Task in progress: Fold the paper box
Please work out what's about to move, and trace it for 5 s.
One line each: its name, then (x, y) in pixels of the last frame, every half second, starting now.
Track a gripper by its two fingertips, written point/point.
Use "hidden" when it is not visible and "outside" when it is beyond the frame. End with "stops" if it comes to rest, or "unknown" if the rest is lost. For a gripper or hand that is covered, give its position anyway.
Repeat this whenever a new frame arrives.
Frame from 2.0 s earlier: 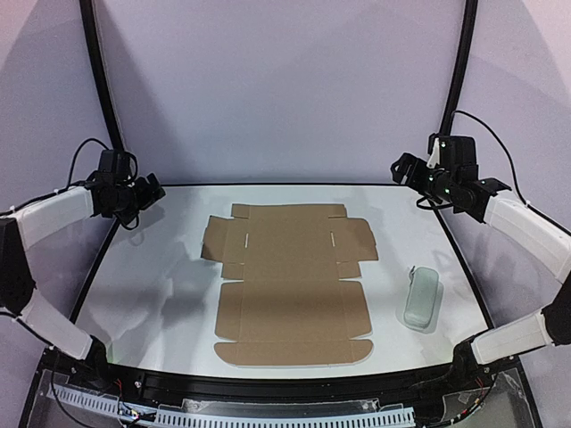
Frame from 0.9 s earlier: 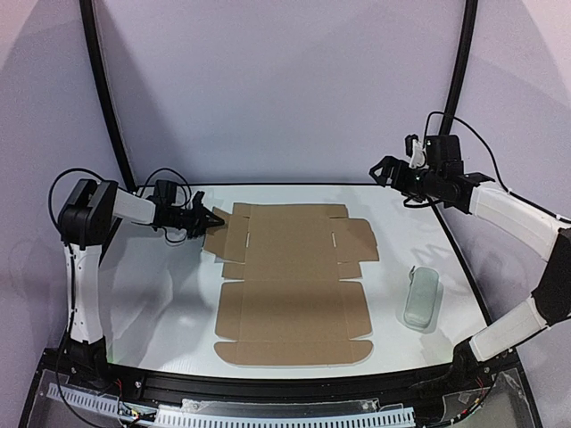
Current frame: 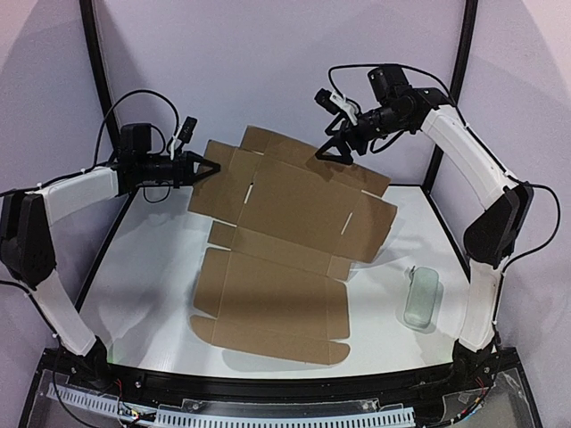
left gripper: (220, 166)/(220, 169) (217, 170)/(217, 174) (217, 163)/(217, 167) (217, 157)/(213, 163) (224, 158)/(215, 171) (234, 164)/(222, 179) (244, 176)/(231, 190) (252, 176)/(240, 192) (258, 164)/(249, 186) (236, 180)/(222, 198) (227, 200)/(223, 204)
right gripper: (325, 131)/(316, 157) (312, 163)/(307, 175) (309, 169)/(305, 175) (303, 178)/(300, 183) (290, 201)/(287, 206) (283, 210)/(279, 216) (282, 210)/(278, 216) (281, 210)/(278, 216) (280, 210)/(277, 215) (280, 209)/(277, 214) (289, 195)/(286, 201)

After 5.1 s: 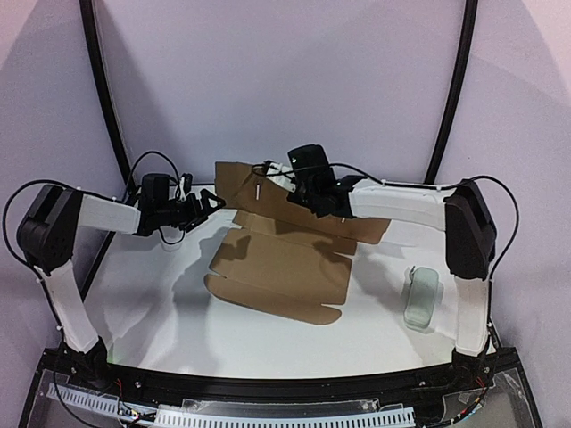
brown cardboard box blank: (289, 242) (286, 229) (284, 230) (283, 229) (287, 234) (291, 242) (297, 251) (297, 250) (300, 265) (299, 272) (295, 273)
left gripper: (226, 202)/(224, 205) (237, 203)/(236, 206) (238, 199)/(237, 203) (240, 197)/(239, 201) (240, 201)/(239, 205) (246, 208)/(244, 213) (268, 229)/(266, 235) (265, 212)/(258, 232) (224, 187)/(220, 197) (214, 190)/(213, 194) (227, 203)/(226, 207)
right gripper: (291, 193)/(287, 199) (297, 181)/(293, 186) (298, 179)/(294, 185) (298, 175)/(294, 181) (300, 173)/(296, 178) (301, 175)/(297, 180) (303, 179)/(300, 185) (303, 179)/(300, 185) (305, 190)/(302, 196) (305, 194)/(302, 200) (303, 196)/(300, 202)

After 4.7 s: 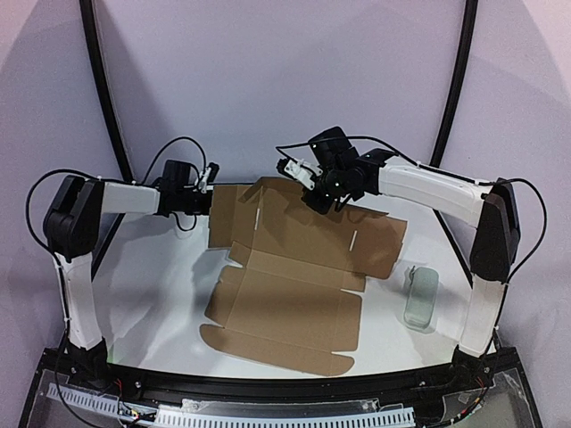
brown cardboard box blank: (296, 272) (295, 274) (295, 274) (296, 273) (298, 277) (300, 282) (301, 286) (303, 286) (303, 286) (301, 285) (299, 283)
left gripper: (222, 202)/(221, 205) (230, 204)/(229, 208) (239, 210)/(237, 217) (244, 225)/(243, 229) (247, 239)/(246, 242) (250, 252)/(249, 255) (251, 259)/(250, 262) (259, 253)/(257, 257) (264, 248)/(262, 252) stops
right gripper: (304, 193)/(301, 199) (303, 198)/(299, 204) (302, 201)/(298, 206) (296, 211)/(292, 217) (293, 226)/(289, 231) (290, 240)/(286, 246) (289, 252)/(285, 257) (290, 253)/(286, 259) (290, 252)/(286, 257) (289, 249)/(285, 255) (287, 246)/(284, 252)

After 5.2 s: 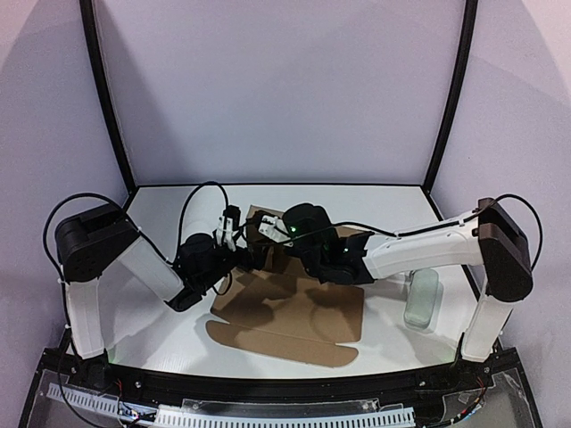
brown cardboard box blank: (299, 283) (299, 282) (299, 281) (299, 281) (300, 280) (300, 279) (297, 277) (295, 264) (289, 257) (286, 252) (287, 250)
left gripper: (269, 246)/(268, 251) (269, 239)/(267, 246) (269, 238)/(267, 244) (257, 251)/(255, 255) (261, 253)/(260, 256) (265, 249)/(264, 252) (263, 243)/(263, 247) (262, 229)/(261, 233) (258, 223)/(257, 226) (252, 217)/(251, 221) (252, 215)/(251, 219)
right gripper: (288, 246)/(285, 251) (288, 245)/(285, 251) (287, 243)/(284, 248) (288, 240)/(284, 246) (289, 239)/(285, 244) (290, 237)/(286, 243) (291, 236)/(287, 241) (293, 224)/(289, 229) (281, 219)/(278, 225) (274, 216)/(271, 221) (271, 220)/(269, 226)

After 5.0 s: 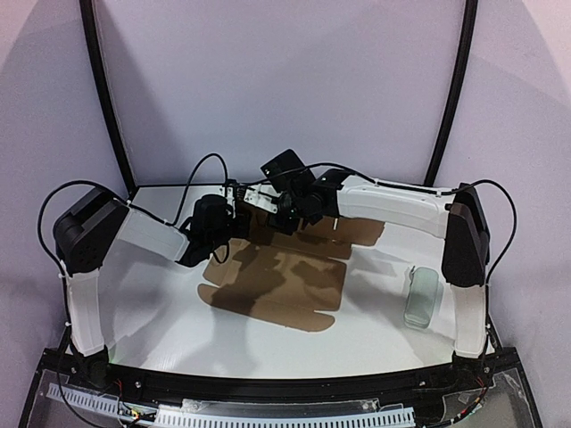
brown cardboard box blank: (287, 250) (310, 253) (309, 260) (308, 262) (304, 267) (301, 267) (301, 266) (303, 263) (302, 263) (299, 265) (298, 265)
right gripper: (271, 220)/(269, 226) (260, 198)/(280, 216) (261, 170)/(286, 187) (265, 186)/(282, 199) (263, 194)/(280, 210) (263, 195)/(280, 211) (262, 195)/(278, 211) (265, 195)/(282, 210) (281, 202)/(294, 217) (303, 221)/(299, 231) (306, 223)/(303, 230)

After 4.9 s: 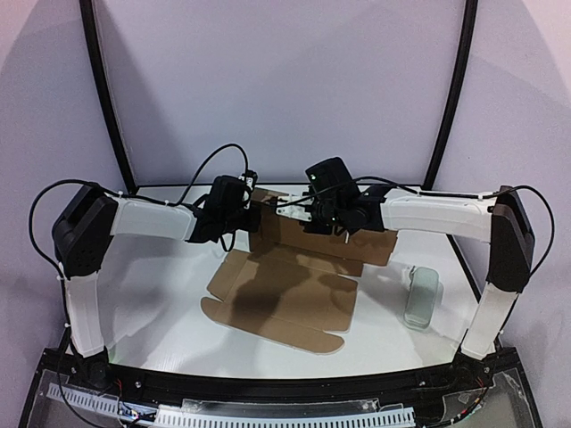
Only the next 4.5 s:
brown cardboard box blank: (298, 266) (297, 264) (296, 262) (295, 262) (296, 264) (297, 266) (297, 266) (296, 265) (287, 256) (274, 245)
left gripper: (261, 212)/(260, 216) (259, 217)/(258, 220) (262, 220)/(259, 232) (259, 220)/(253, 239) (255, 226)/(249, 241) (257, 228)/(254, 235) (256, 227)/(254, 232) (256, 223)/(254, 228) (247, 211)/(245, 216) (233, 202)/(231, 206)
right gripper: (306, 224)/(303, 231) (304, 222)/(302, 227) (302, 223)/(299, 229) (301, 222)/(298, 228) (302, 220)/(299, 226) (302, 219)/(299, 225) (302, 221)/(299, 226) (300, 223)/(300, 231) (306, 197)/(310, 210) (329, 150)/(344, 172)

